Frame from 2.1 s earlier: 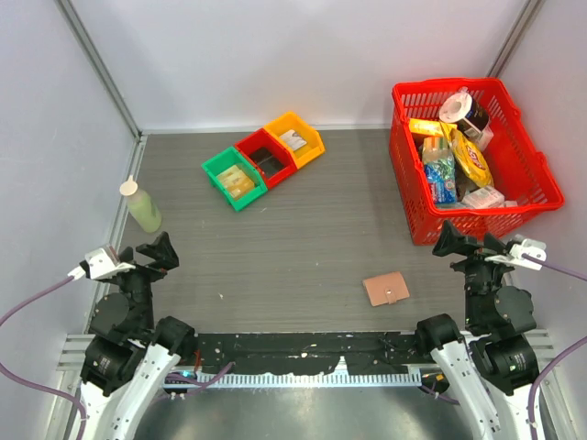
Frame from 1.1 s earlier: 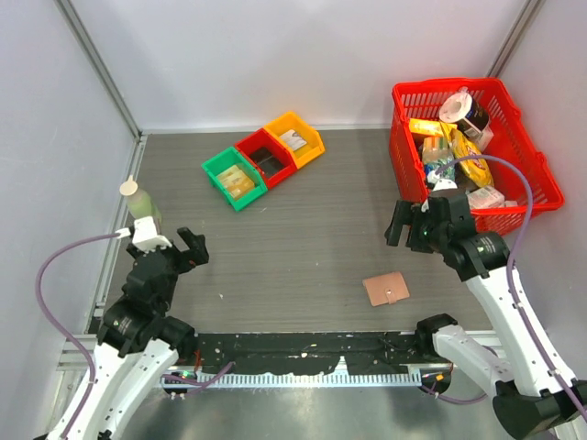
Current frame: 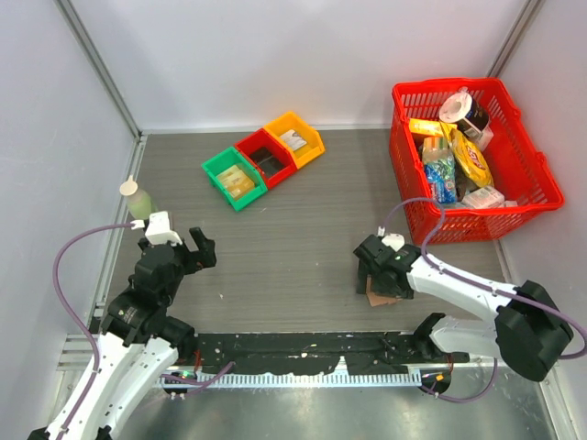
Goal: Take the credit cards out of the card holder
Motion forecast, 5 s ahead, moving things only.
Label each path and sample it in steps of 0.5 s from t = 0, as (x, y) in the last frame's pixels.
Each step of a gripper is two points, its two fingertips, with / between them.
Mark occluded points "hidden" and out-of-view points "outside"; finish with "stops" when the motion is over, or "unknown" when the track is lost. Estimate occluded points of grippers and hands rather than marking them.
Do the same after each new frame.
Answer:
tan leather card holder: (384, 289) (339, 275) (301, 263) (299, 262) (294, 262) (290, 262) (290, 262) (292, 262) (293, 262) (299, 262) (303, 262)
robot's left gripper: (180, 246)/(212, 240) (182, 246)/(214, 241) (197, 248)/(229, 244) (220, 249)/(249, 246) (242, 248)/(265, 243) (259, 259)/(278, 254) (275, 270)/(287, 265) (270, 268)/(284, 262) (278, 264)/(285, 260) (287, 264)/(287, 264) (289, 265)/(289, 265)
robot's right gripper: (365, 292)/(398, 295) (310, 279)/(337, 267) (297, 252)/(327, 243) (304, 255)/(327, 257) (280, 235)/(300, 234) (307, 235)/(329, 234) (301, 253)/(320, 252) (300, 253)/(319, 251) (295, 262)/(312, 259) (291, 260)/(306, 256) (300, 258)/(312, 255)

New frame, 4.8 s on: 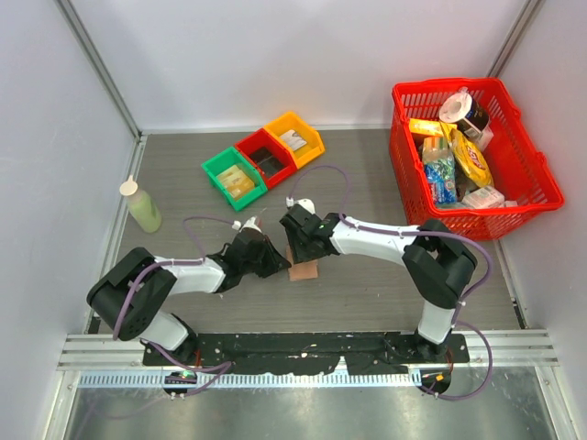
tan leather card holder: (303, 262) (303, 263) (300, 264) (295, 265) (294, 265) (291, 266) (289, 265) hidden hidden hidden (285, 262)
robot's left gripper: (289, 265)/(289, 265) (289, 265)/(289, 265) (286, 266)/(286, 266) (281, 266)/(281, 266) (280, 266)/(280, 266) (276, 267)/(276, 267) (266, 265)/(285, 262) (277, 256)/(308, 261) (276, 261)/(305, 273) (281, 261)/(293, 266) (269, 246)/(273, 247)
robot's right gripper: (298, 259)/(311, 255) (306, 256)/(309, 255) (328, 259)/(328, 259) (316, 255)/(336, 252) (300, 260)/(319, 256) (315, 264)/(320, 264) (316, 265)/(317, 265) (311, 265)/(311, 265) (312, 267)/(313, 267) stops

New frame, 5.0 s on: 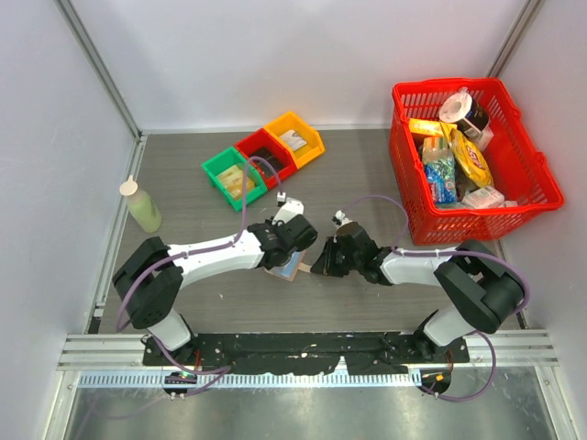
robot's left gripper: (270, 246)/(273, 247) (260, 261)/(260, 261) (270, 262)/(270, 262) (258, 260)/(267, 259) (276, 231)/(286, 229) (286, 261)/(289, 260) (275, 269)/(277, 269) stops
robot's right gripper: (313, 270)/(314, 270) (315, 268)/(318, 268) (311, 242)/(321, 242) (303, 257)/(308, 257) (306, 258)/(312, 257) (309, 256)/(315, 255) (302, 250)/(316, 247) (298, 250)/(309, 246) stops

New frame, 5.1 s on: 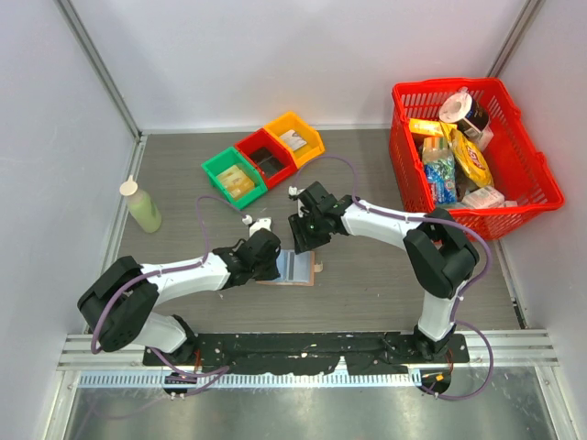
tan leather card holder: (285, 268) (285, 268) (285, 268) (281, 272) (276, 279) stops
silver credit card: (298, 266) (298, 266) (297, 266) (293, 270) (285, 274) (276, 276) (266, 279) stops
robot's left gripper: (277, 271)/(277, 271) (277, 271)/(277, 271) (277, 271)/(277, 271) (275, 272)/(275, 272) (273, 273)/(274, 273) (262, 275)/(262, 274) (260, 275)/(260, 275) (240, 270)/(241, 269) (254, 280)/(254, 280) (252, 280)/(252, 280) (249, 284)/(249, 284)
robot's right gripper: (297, 253)/(308, 248) (297, 254)/(307, 250) (297, 253)/(304, 250) (292, 253)/(299, 250) (281, 255)/(286, 254) (274, 255)/(279, 253) (263, 265)/(267, 264) (264, 265)/(268, 264) (266, 271)/(274, 269) (266, 275)/(274, 275) (266, 275)/(273, 275)

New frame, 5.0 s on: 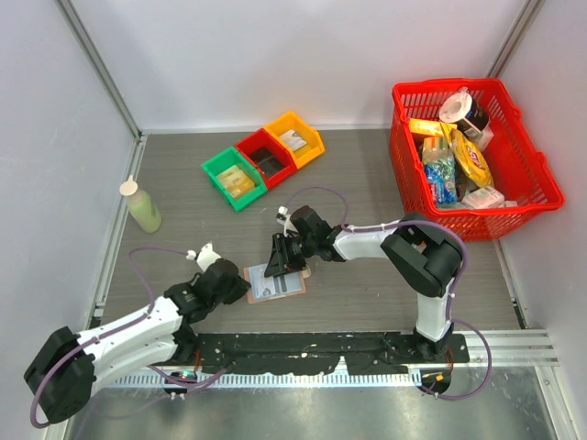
tan leather card holder: (275, 282) (278, 281) (277, 281) (279, 280) (282, 278) (282, 279) (285, 276) (288, 273) (291, 272) stops
silver credit card: (265, 282) (266, 281) (266, 281) (268, 279) (270, 277) (272, 277) (275, 276) (279, 273) (285, 272) stops
robot's left gripper: (248, 285)/(248, 285) (252, 283)/(252, 283) (252, 276)/(252, 276) (255, 280)/(255, 280) (258, 278)/(258, 278) (259, 277)/(259, 277) (262, 278)/(262, 278) (265, 277)/(265, 277) (268, 275)/(268, 275) stops
robot's right gripper: (266, 275)/(273, 275) (271, 277)/(275, 277) (271, 277)/(275, 277) (272, 276)/(275, 276) (276, 274)/(277, 274) (277, 274)/(278, 274) (276, 272)/(279, 272) (271, 272)/(276, 273) (280, 270)/(283, 271) (286, 270)/(288, 271) (287, 270)/(288, 271)

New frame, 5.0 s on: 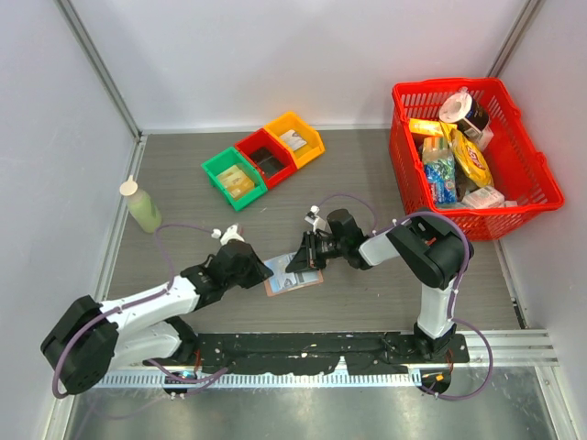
silver credit card: (287, 271) (288, 271) (289, 269) (294, 266) (299, 265) (299, 266) (300, 267) (306, 266) (317, 258) (323, 239) (320, 243)
robot's left gripper: (271, 272)/(271, 272) (275, 275)/(275, 275) (277, 274)/(277, 274) (281, 272)/(281, 272) (281, 272)/(281, 272) (278, 274)/(278, 274) (284, 263)/(285, 263) (289, 269)/(289, 269) (282, 269)/(285, 268) (283, 223)/(306, 233) (302, 223)/(310, 248)
robot's right gripper: (287, 270)/(288, 271) (286, 270)/(289, 271) (277, 266)/(283, 267) (287, 267)/(289, 269) (296, 263)/(299, 264) (304, 266)/(305, 266) (306, 267)/(306, 267) (310, 265)/(310, 265) (326, 260)/(326, 260) (331, 240)/(331, 240) (326, 242)/(326, 242)

